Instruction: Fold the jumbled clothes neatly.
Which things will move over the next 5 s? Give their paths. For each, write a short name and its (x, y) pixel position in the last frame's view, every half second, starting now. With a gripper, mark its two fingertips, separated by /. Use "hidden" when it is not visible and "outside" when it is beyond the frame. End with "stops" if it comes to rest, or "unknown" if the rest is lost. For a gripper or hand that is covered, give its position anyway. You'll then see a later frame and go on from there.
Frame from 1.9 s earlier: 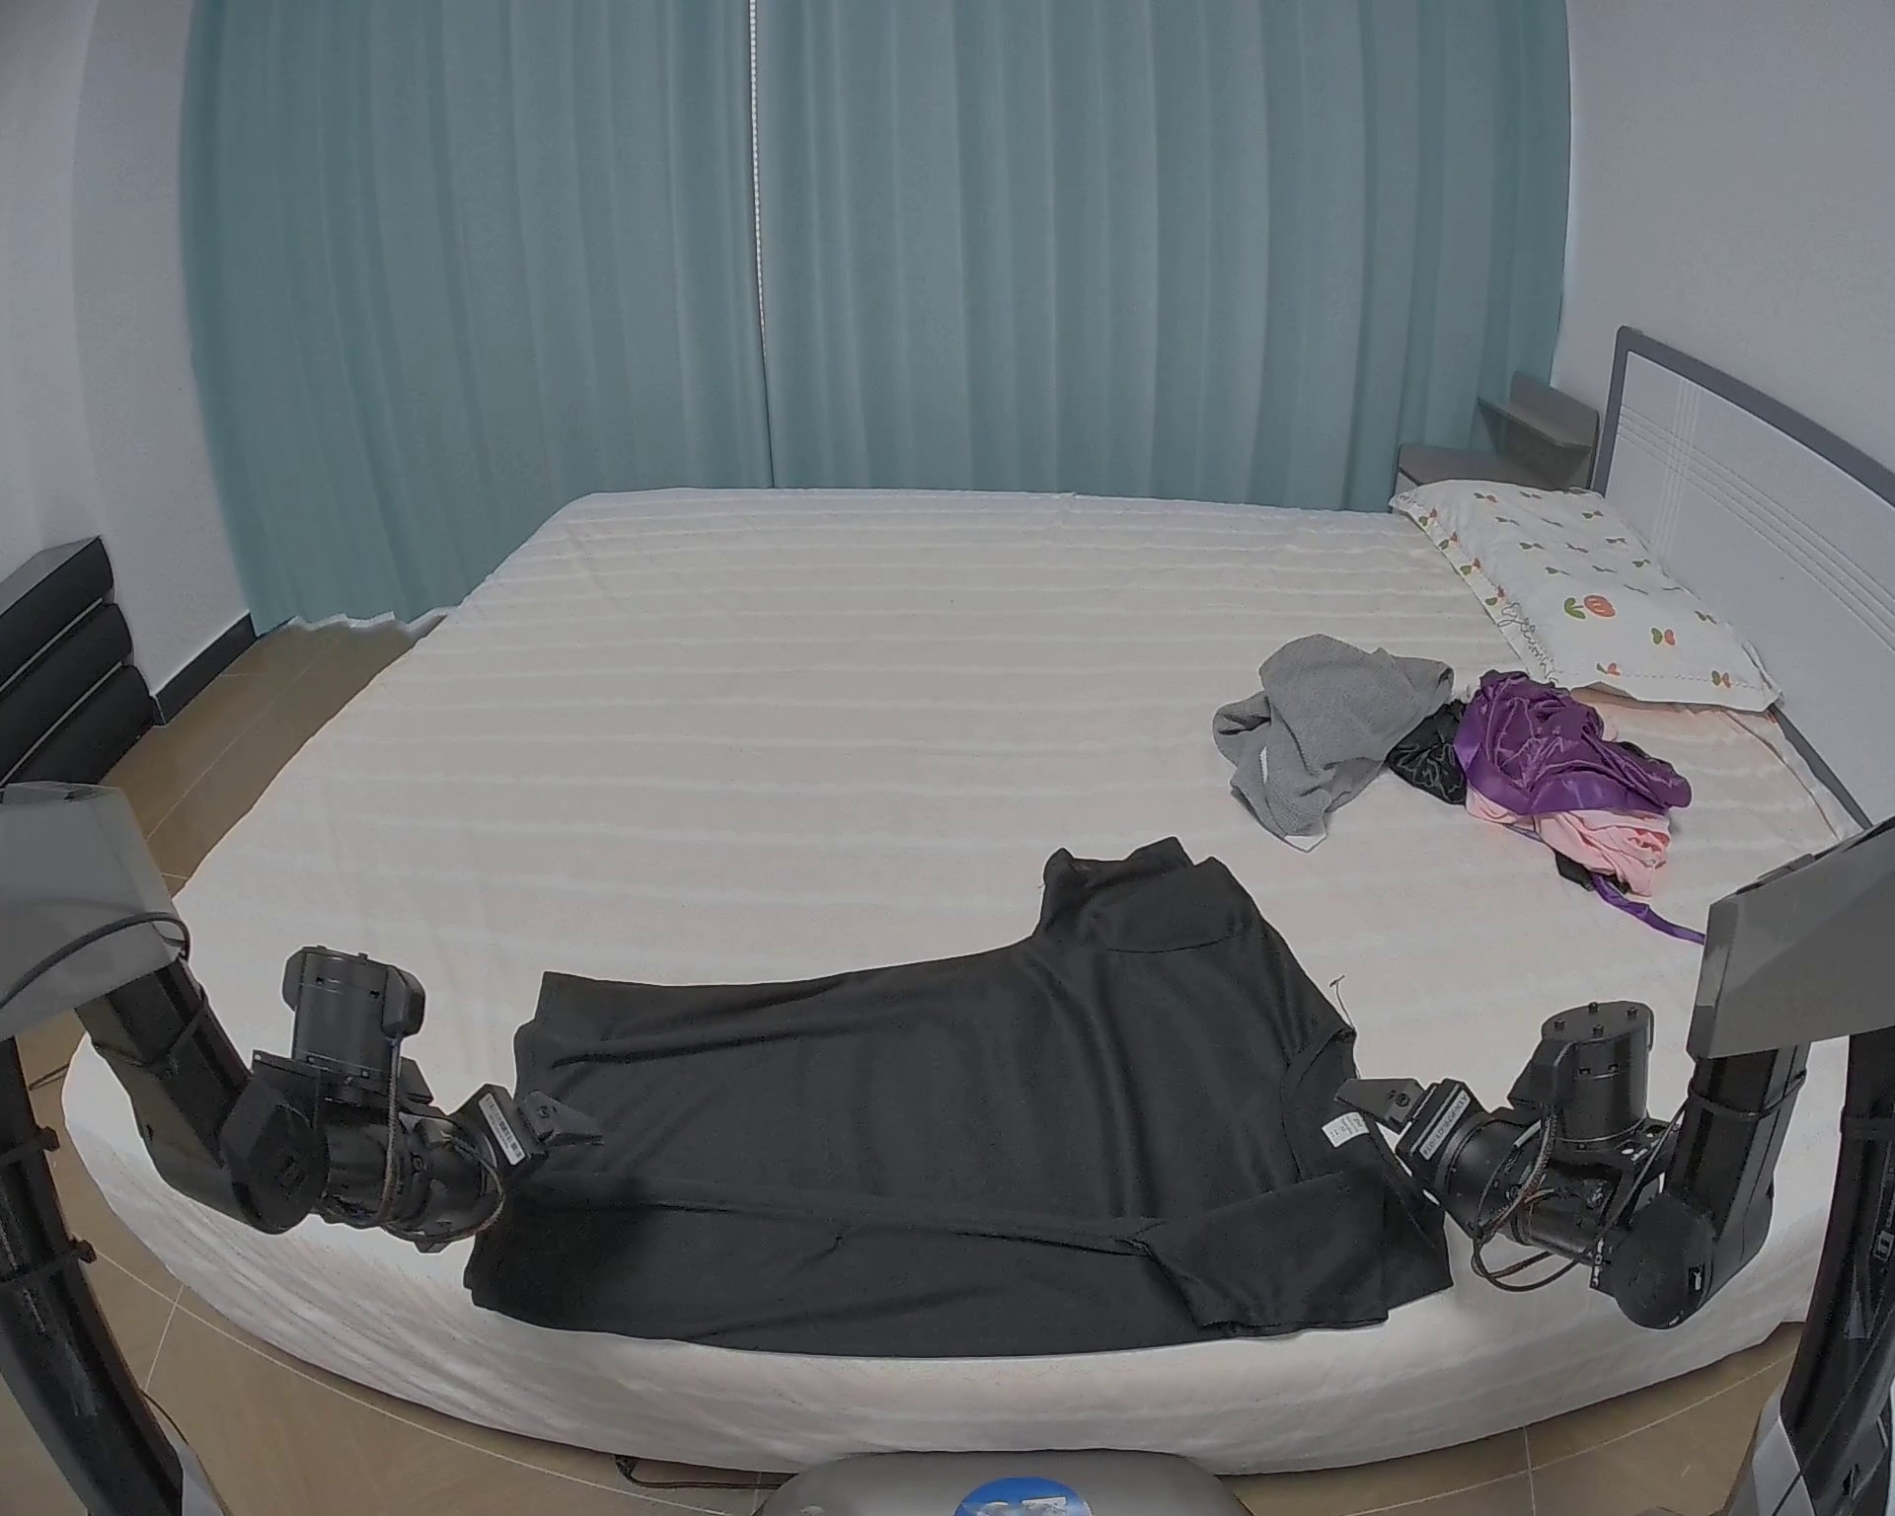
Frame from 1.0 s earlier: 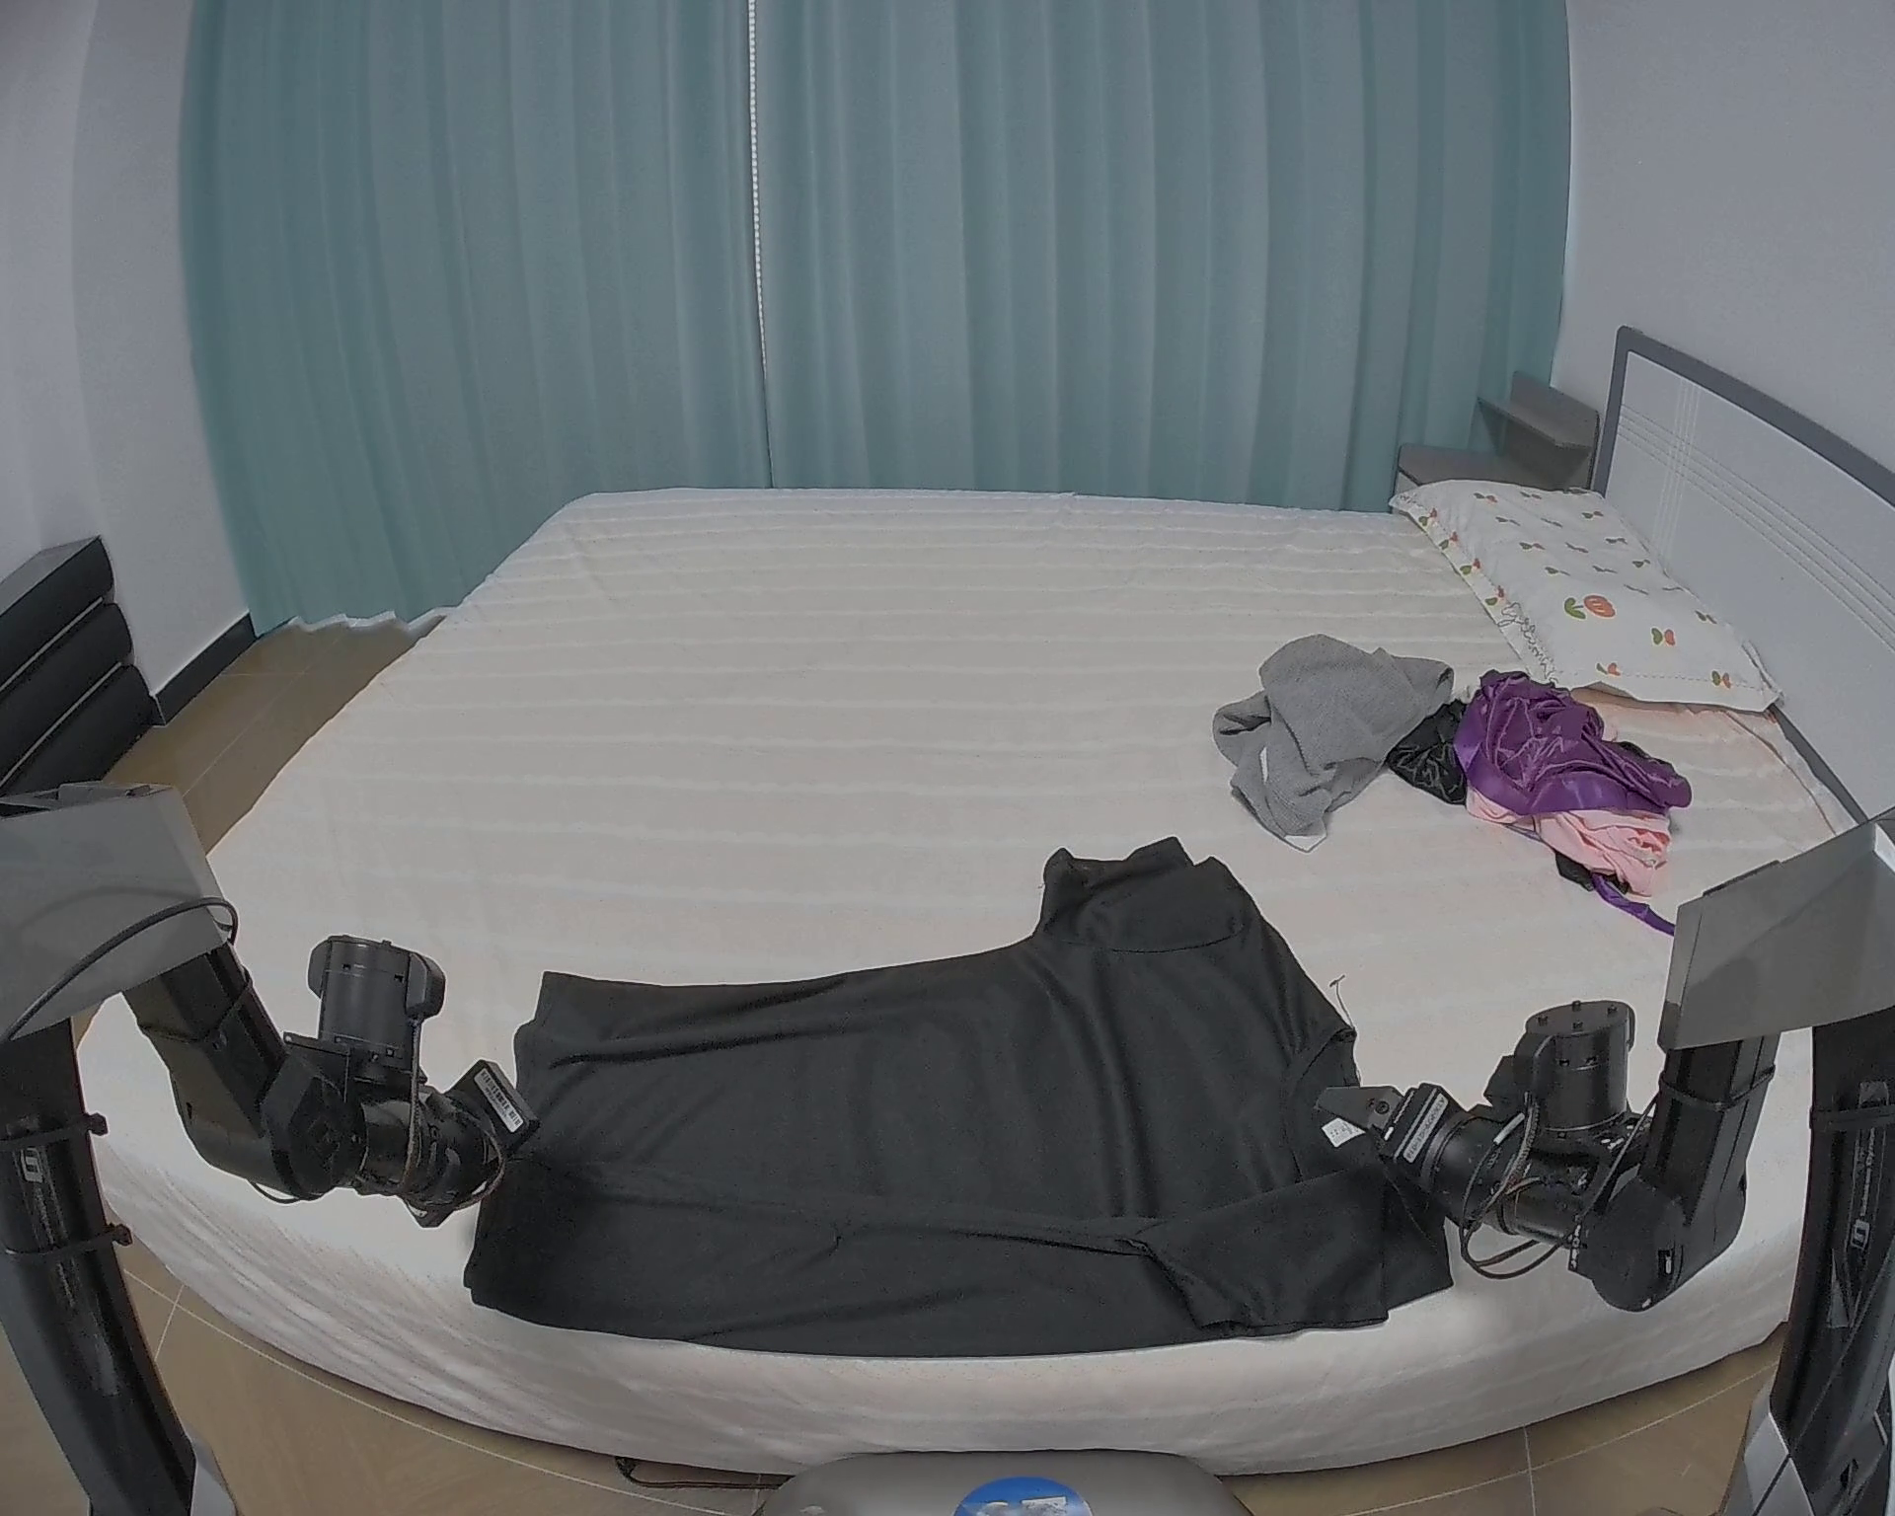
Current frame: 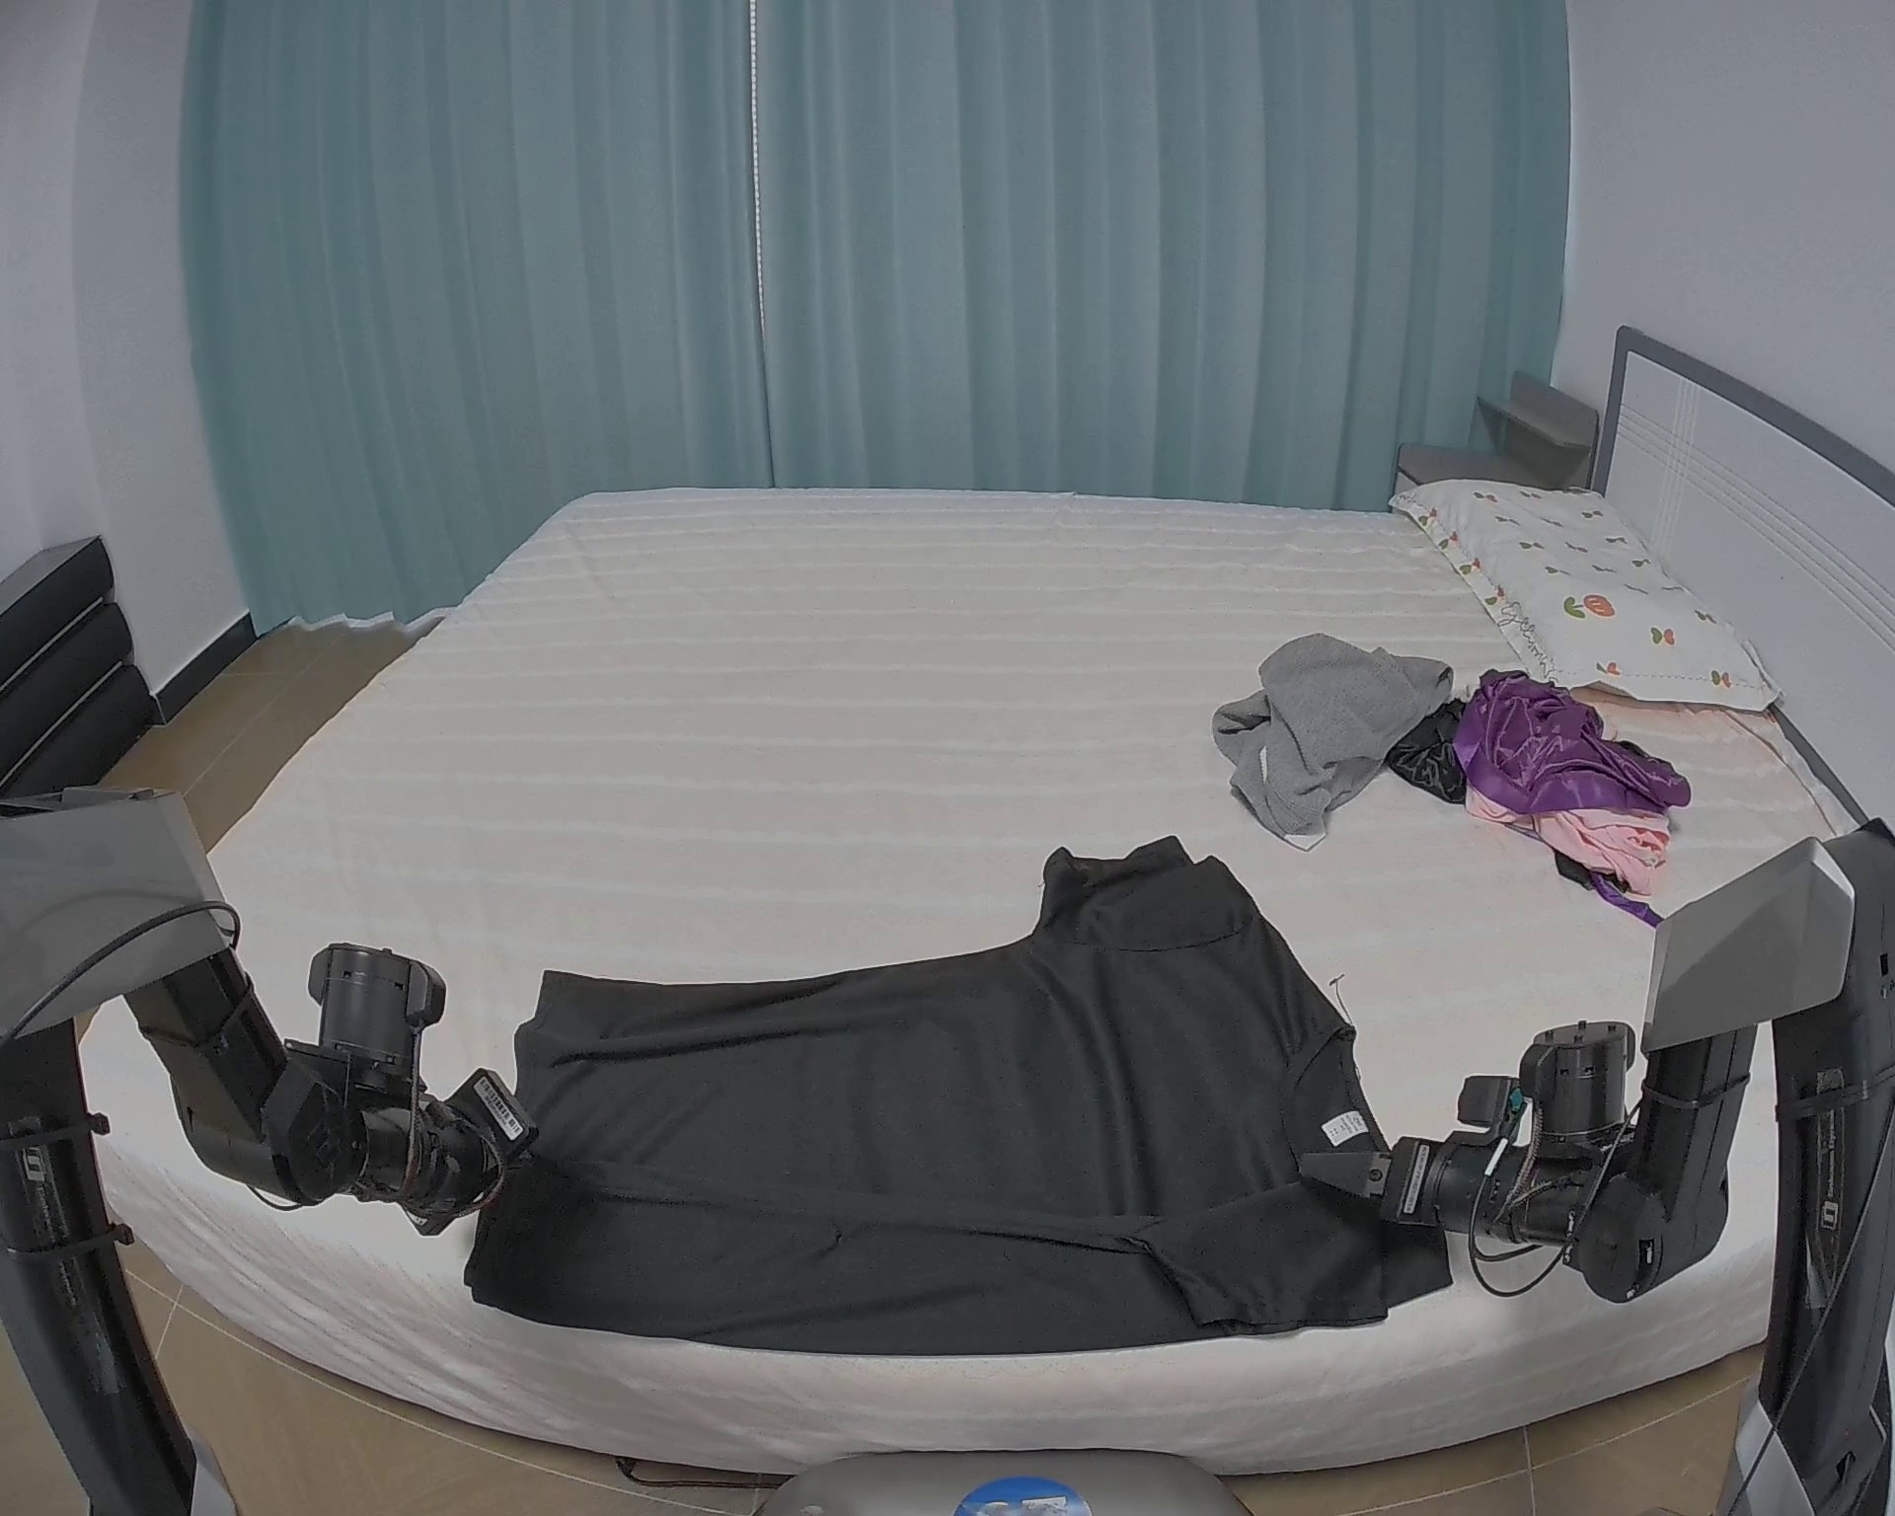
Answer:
robot's left gripper: (519, 1163)/(524, 1158) (518, 1159)/(522, 1154) (478, 1189)/(563, 1105) (497, 1133)/(589, 1079) (508, 1152)/(607, 1129) (543, 1157)/(549, 1155) (511, 1159)/(517, 1157) (473, 1170)/(479, 1168) (457, 1149)/(462, 1146) (461, 1173)/(467, 1170) (482, 1167)/(488, 1164)
robot's right gripper: (1307, 1162)/(1379, 1174) (1348, 1169)/(1353, 1170) (1350, 1176)/(1355, 1178) (1348, 1178)/(1352, 1179) (1345, 1182)/(1350, 1183) (1346, 1182)/(1350, 1184) (1368, 1164)/(1372, 1165) (1406, 1167)/(1410, 1168) (1440, 1163)/(1444, 1164) (1442, 1190)/(1446, 1192) (1403, 1156)/(1407, 1158)

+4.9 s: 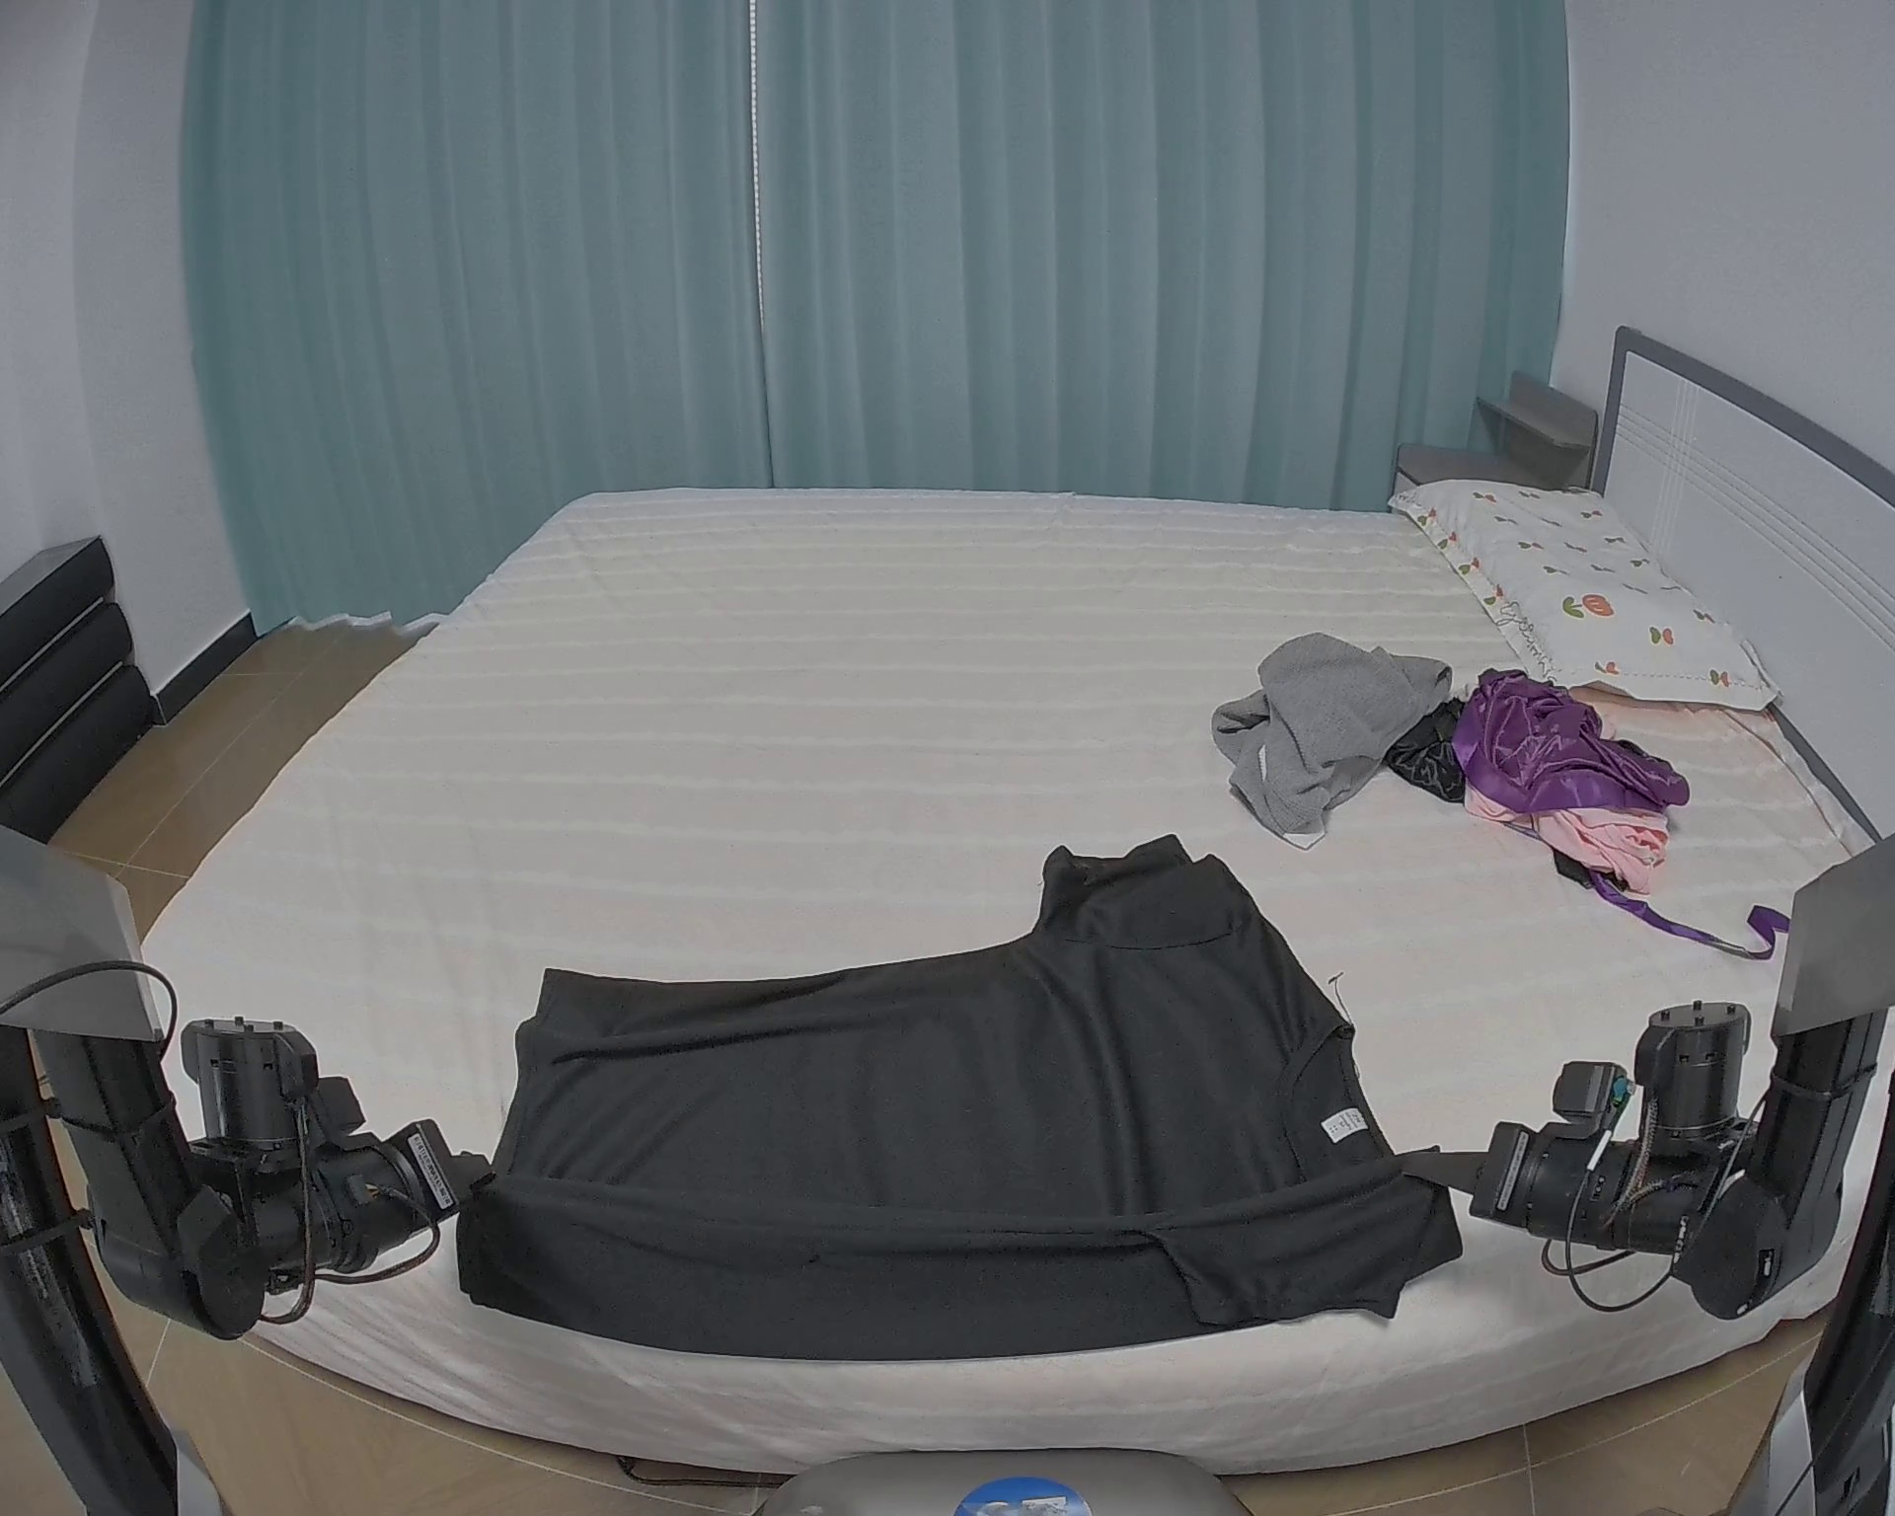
black T-shirt: (977, 1137) (977, 1137) (977, 1137) (977, 1137) (977, 1137) (977, 1151) (977, 1186) (977, 1217) stops
robot's left gripper: (479, 1170)/(485, 1167) (491, 1165)/(497, 1161) (500, 1182)/(522, 1170) (464, 1201)/(552, 1145) (439, 1164)/(512, 1085) (424, 1152)/(494, 1071) (424, 1151)/(493, 1070) (432, 1106)/(501, 1024) (498, 1006)/(570, 928) (518, 1020)/(597, 960) (513, 1059)/(597, 1007)
robot's right gripper: (1412, 1163)/(1416, 1165) (1377, 1144)/(1381, 1146) (1346, 1149)/(1376, 1161) (1346, 1108)/(1409, 1156) (1366, 1094)/(1421, 1154) (1365, 1098)/(1420, 1158) (1364, 1098)/(1420, 1159) (1362, 1100)/(1417, 1160) (1361, 1106)/(1417, 1166) (1355, 1121)/(1412, 1180) (1354, 1124)/(1411, 1183)

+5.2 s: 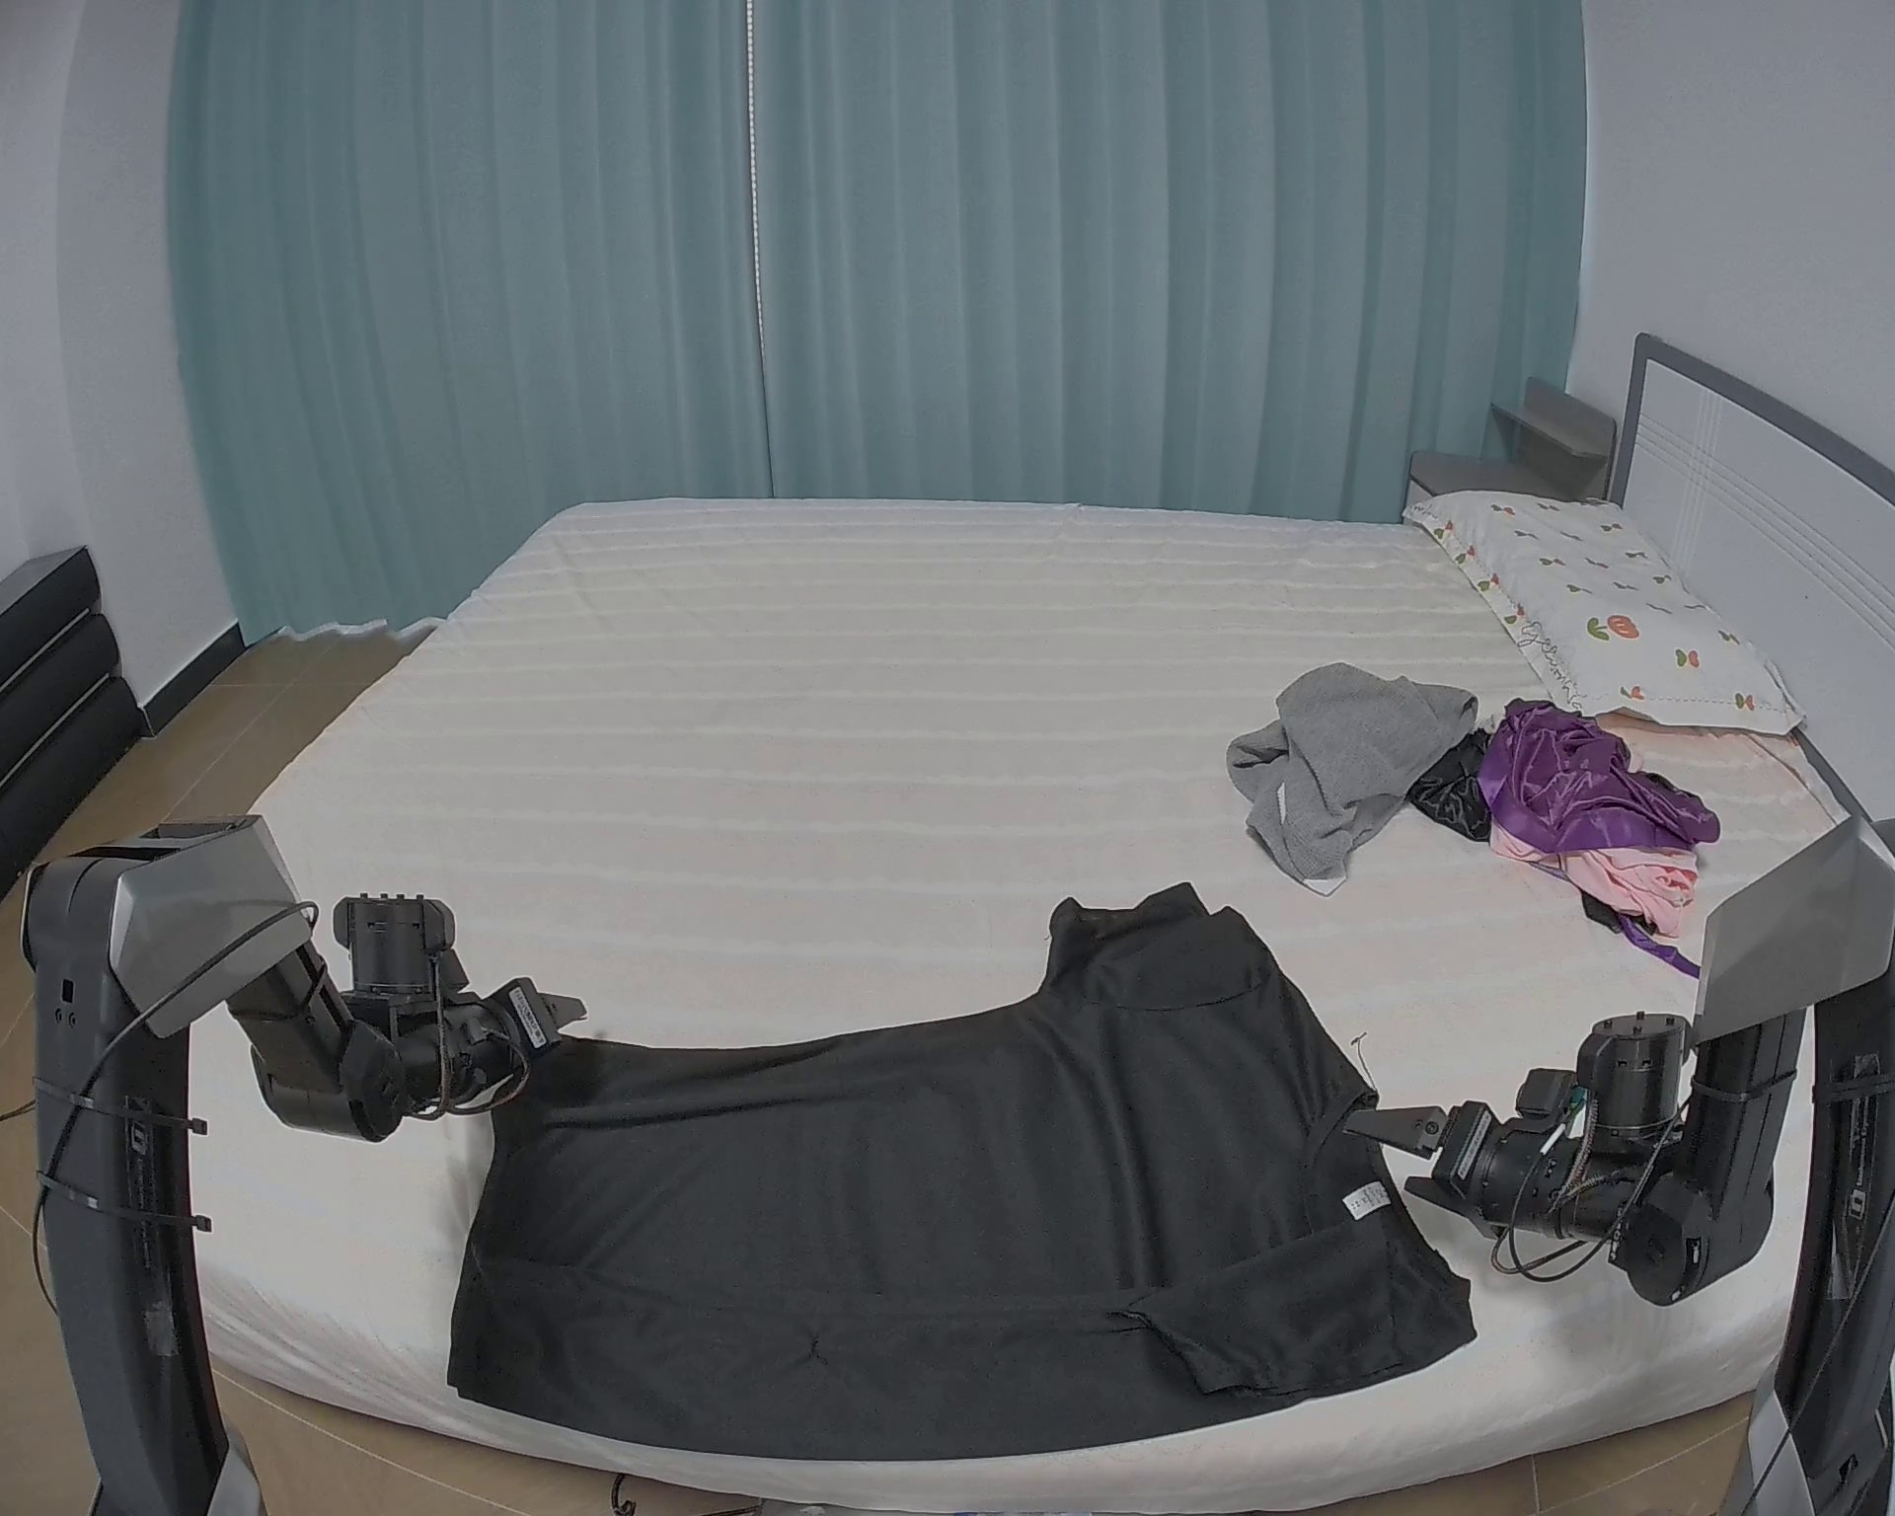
black T-shirt: (977, 1217) (971, 1211) (968, 1208) (965, 1205) (965, 1205) (964, 1202) (955, 1180) (951, 1149) (951, 1151) (951, 1158) (951, 1186)
robot's left gripper: (525, 1047)/(581, 1013) (518, 1008)/(522, 1005) (508, 977)/(512, 974) (507, 979)/(511, 975) (509, 983)/(513, 979) (509, 975)/(514, 971) (499, 940)/(504, 936) (502, 932)/(506, 928) (498, 936)/(503, 932) (487, 934)/(492, 930) (475, 965)/(479, 961)
robot's right gripper: (1354, 1123)/(1411, 1182) (1346, 1095)/(1407, 1153) (1285, 1002)/(1359, 1058) (1219, 904)/(1303, 952) (1202, 898)/(1288, 939) (1248, 927)/(1252, 930) (1274, 885)/(1278, 888) (1291, 867)/(1295, 870) (1301, 892)/(1305, 895) (1323, 917)/(1328, 921) (1333, 965)/(1338, 968)

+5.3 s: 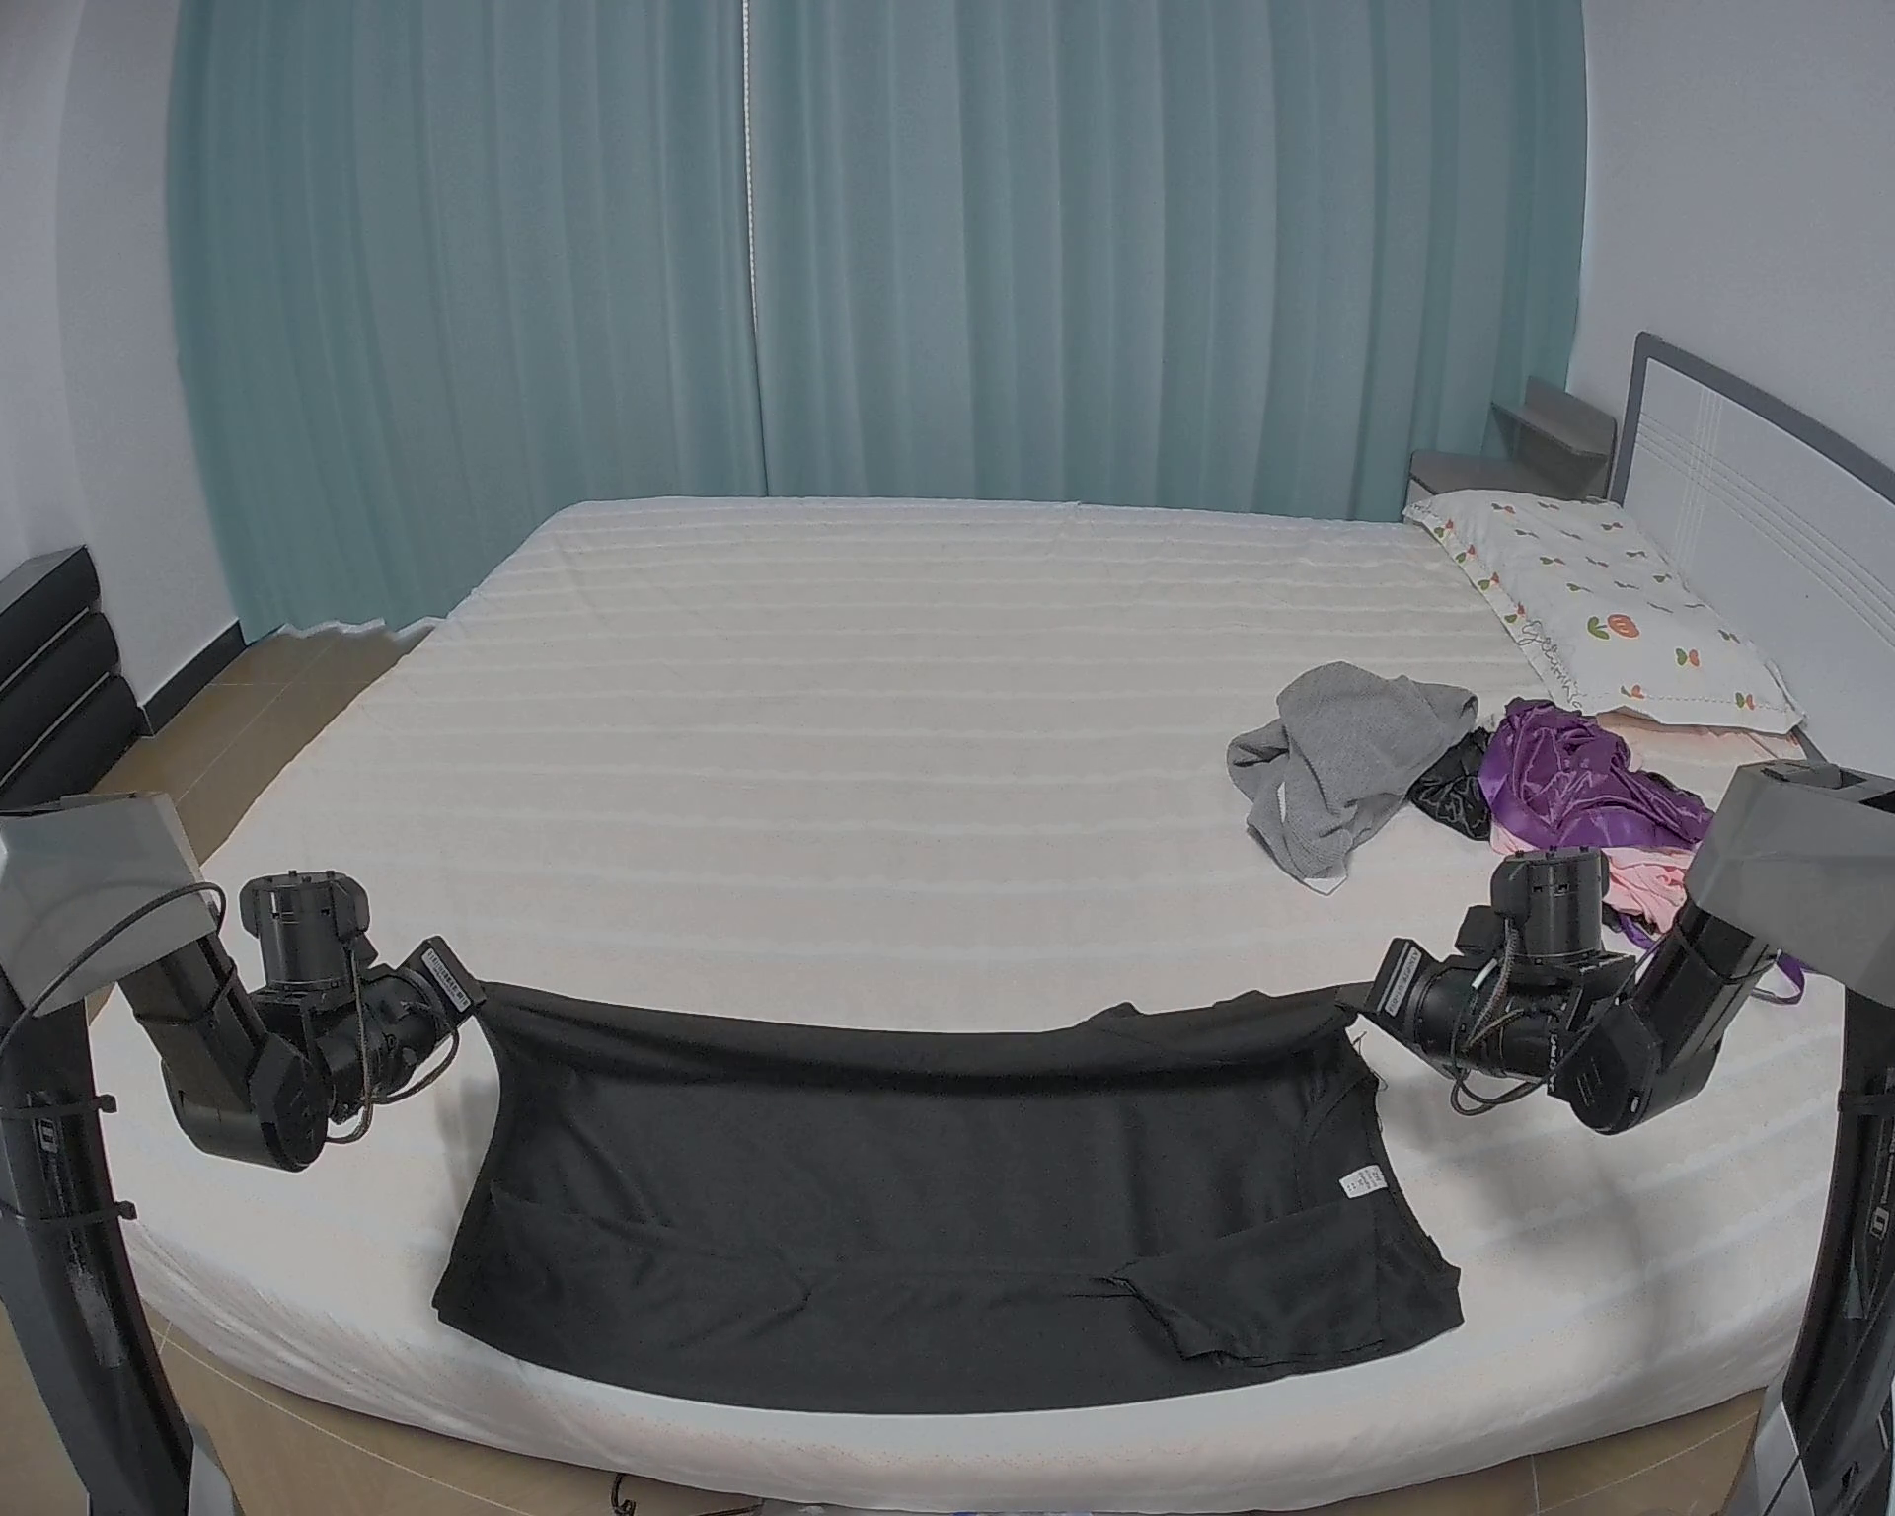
robot's left gripper: (467, 990)/(471, 985) (461, 1076)/(466, 1073) (475, 1129)/(480, 1125) (434, 1127)/(522, 1064) (471, 1080)/(558, 1016) (509, 1086)/(541, 1063) (502, 1078)/(506, 1074) (505, 1081)/(509, 1077) (505, 1085)/(510, 1081) (482, 1104)/(533, 1061) (447, 1133)/(529, 1059)
robot's right gripper: (1347, 996)/(1351, 999) (1365, 1097)/(1370, 1100) (1369, 1163)/(1374, 1165) (1339, 1092)/(1420, 1135) (1337, 1055)/(1409, 1115) (1333, 1071)/(1405, 1130) (1327, 1061)/(1403, 1119) (1335, 1064)/(1384, 1097) (1366, 1068)/(1370, 1072) (1328, 1043)/(1404, 1098) (1344, 1053)/(1410, 1122)

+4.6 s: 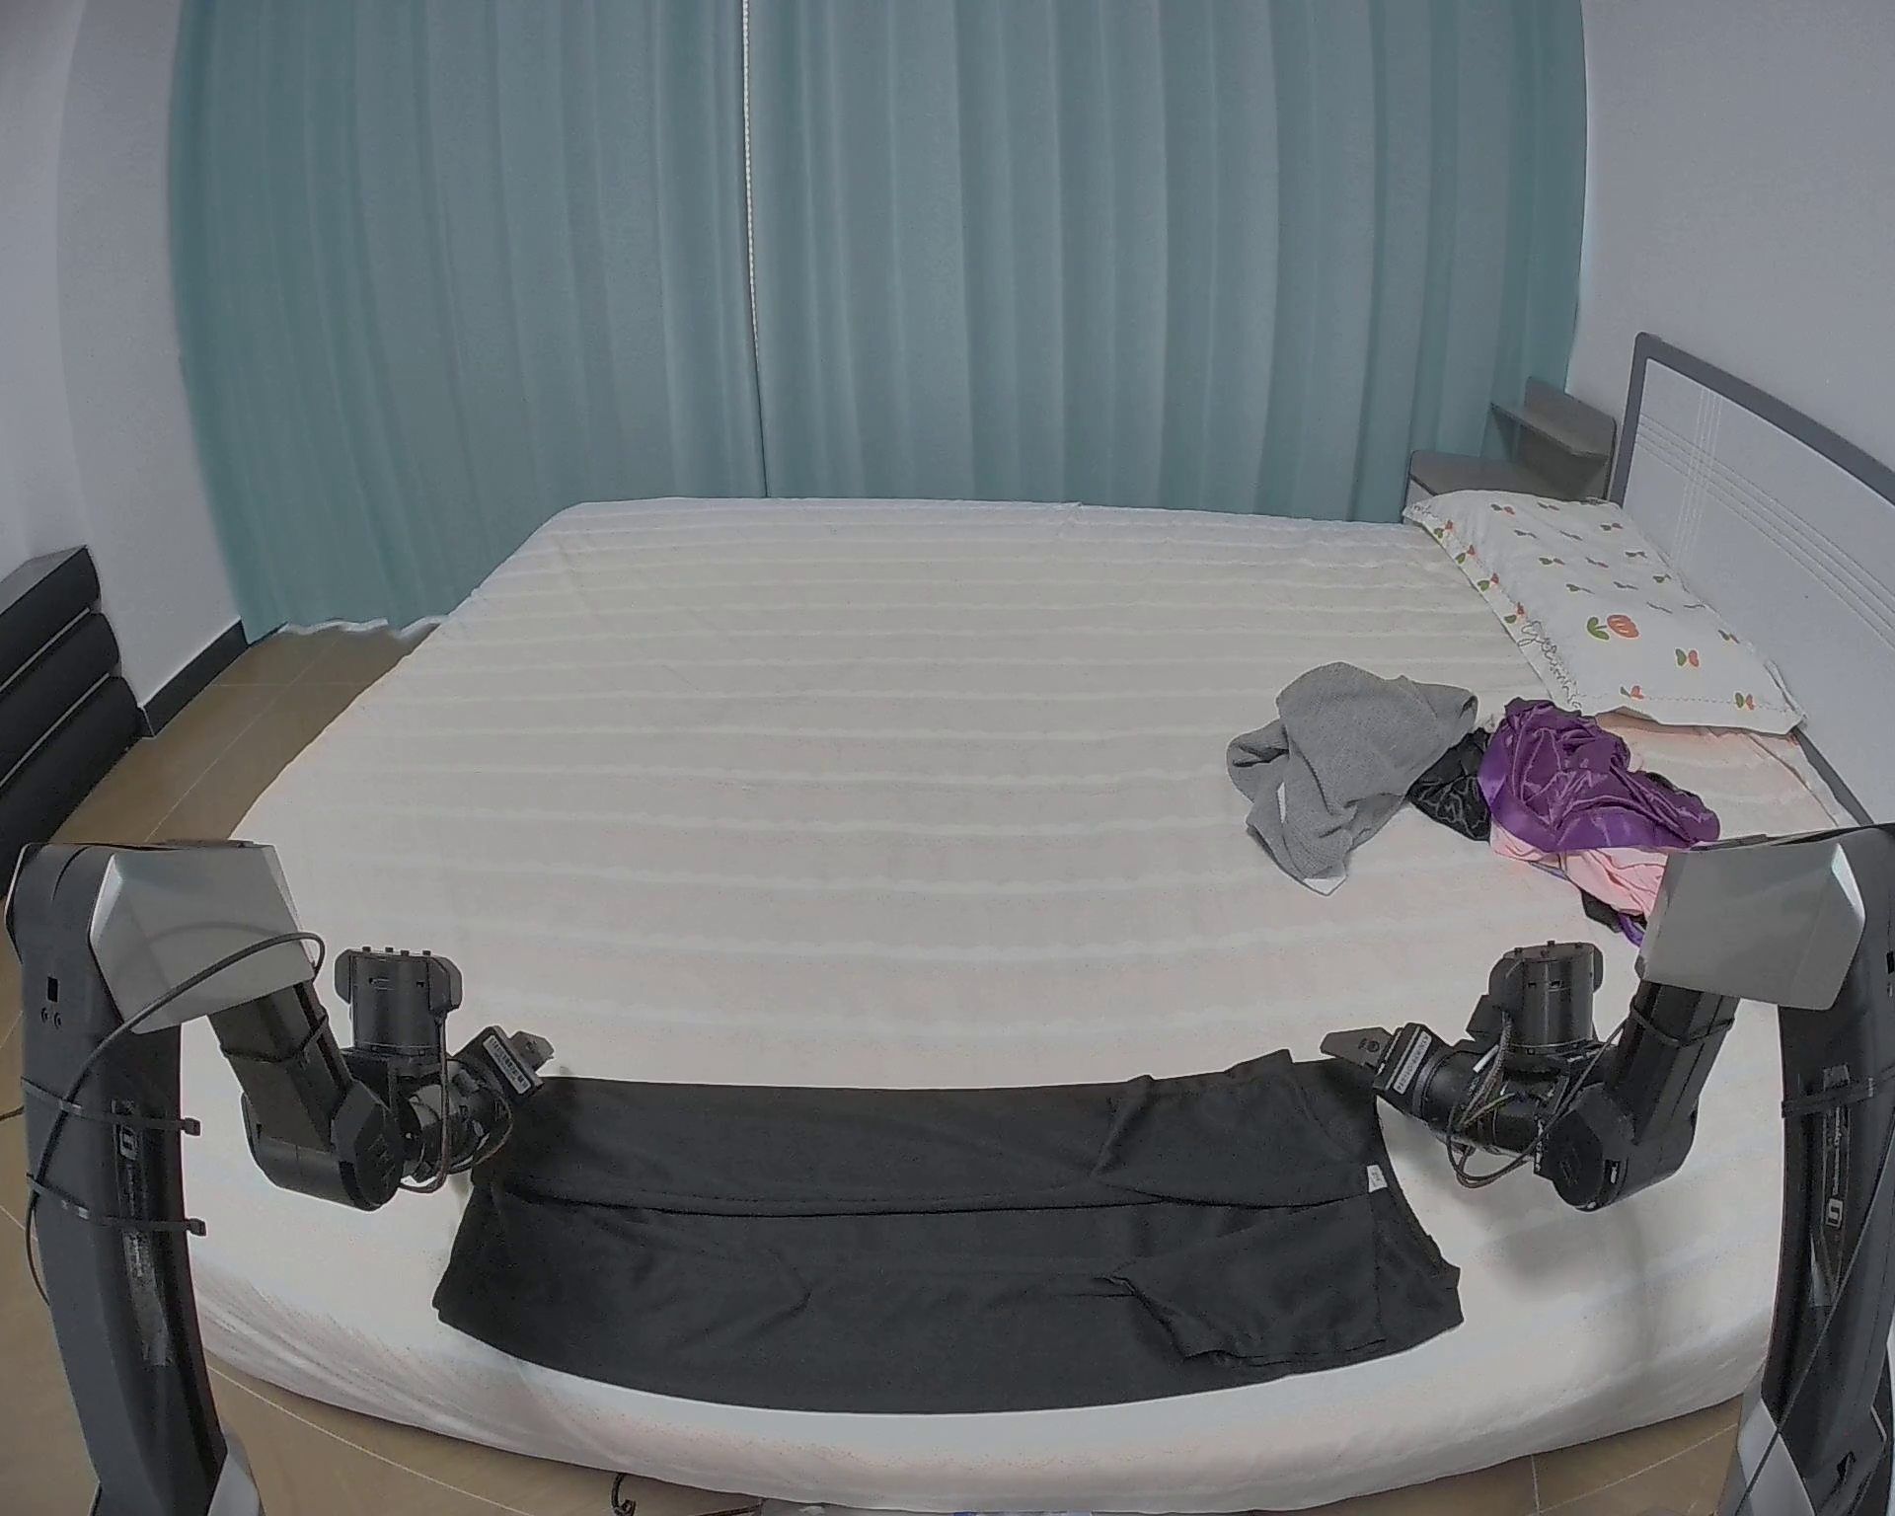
black T-shirt: (953, 1235) (953, 1235) (953, 1205) (953, 1187) stops
robot's right gripper: (1330, 1045)/(1406, 1102) (1347, 1054)/(1413, 1123) (1329, 1048)/(1397, 1114) (1266, 1087)/(1354, 1117) (1240, 1069)/(1336, 1089) (1245, 1093)/(1329, 1107) (1321, 1118)/(1326, 1119) (1337, 1133)/(1343, 1134) (1291, 1092)/(1386, 1109) (1250, 1046)/(1344, 1077) (1283, 1026)/(1288, 1027)

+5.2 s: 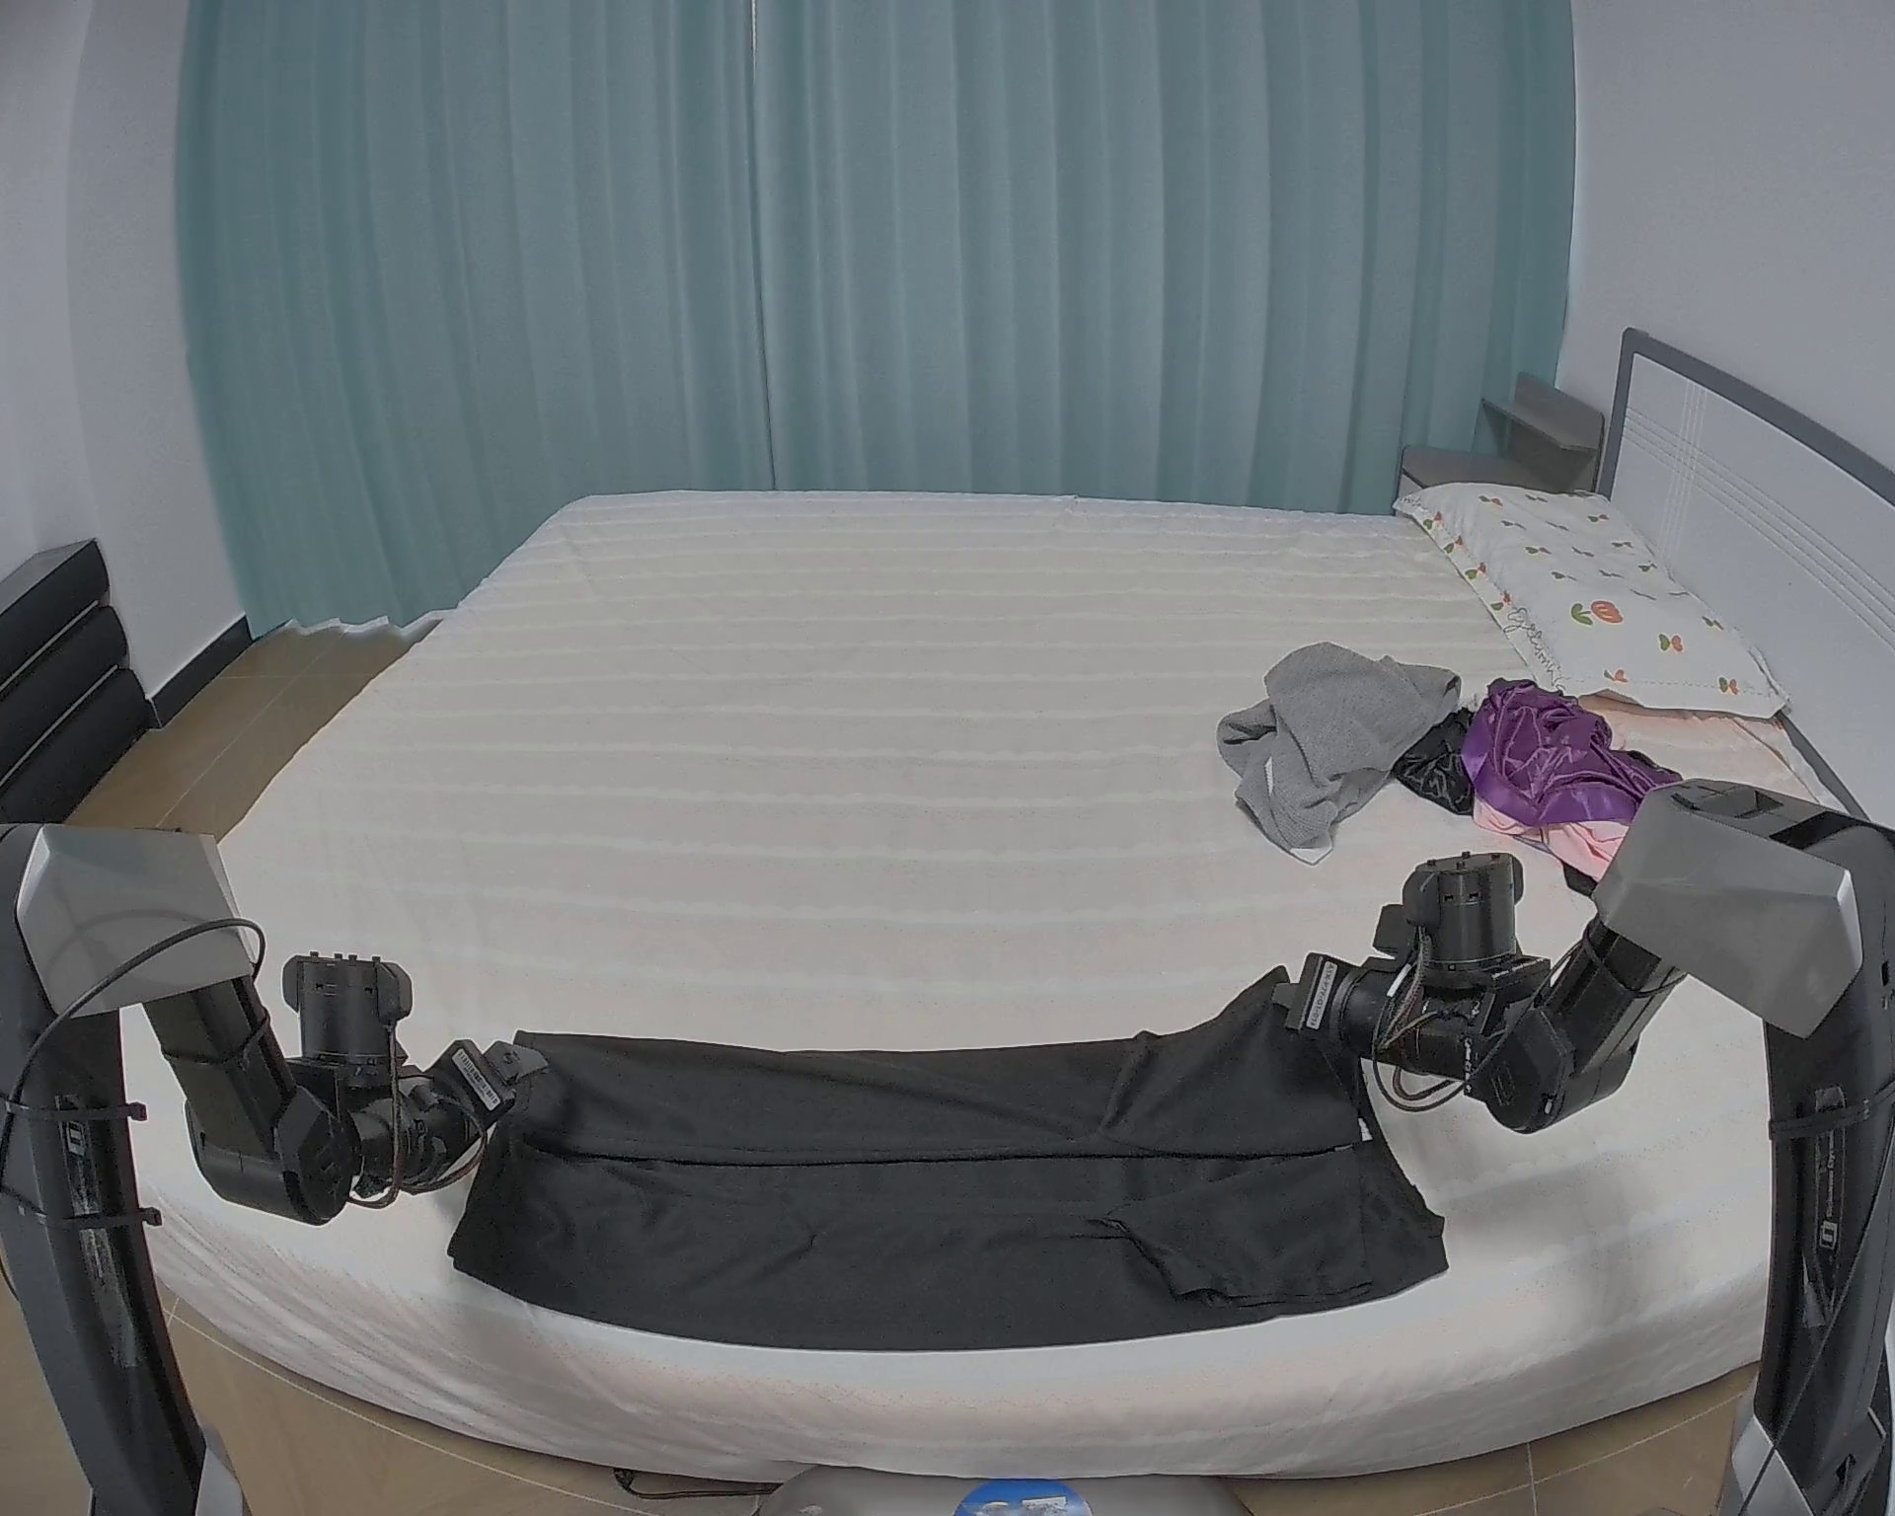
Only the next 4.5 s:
robot's left gripper: (460, 1142)/(538, 1067) (460, 1143)/(538, 1067) (460, 1143)/(539, 1068) (460, 1141)/(539, 1065) (461, 1141)/(539, 1065) (461, 1142)/(540, 1066) (461, 1142)/(540, 1066) (461, 1143)/(540, 1067) (461, 1143)/(539, 1066) (466, 1099)/(543, 1021)
robot's right gripper: (1280, 996)/(1286, 998) (1278, 1037)/(1283, 1038) (1187, 973)/(1290, 999) (1104, 1042)/(1220, 1033) (1144, 1036)/(1151, 1035) (1120, 1023)/(1129, 1022) (1114, 966)/(1225, 986) (1216, 980)/(1315, 1017) (1273, 1019)/(1279, 1021) (1238, 989)/(1333, 1037)

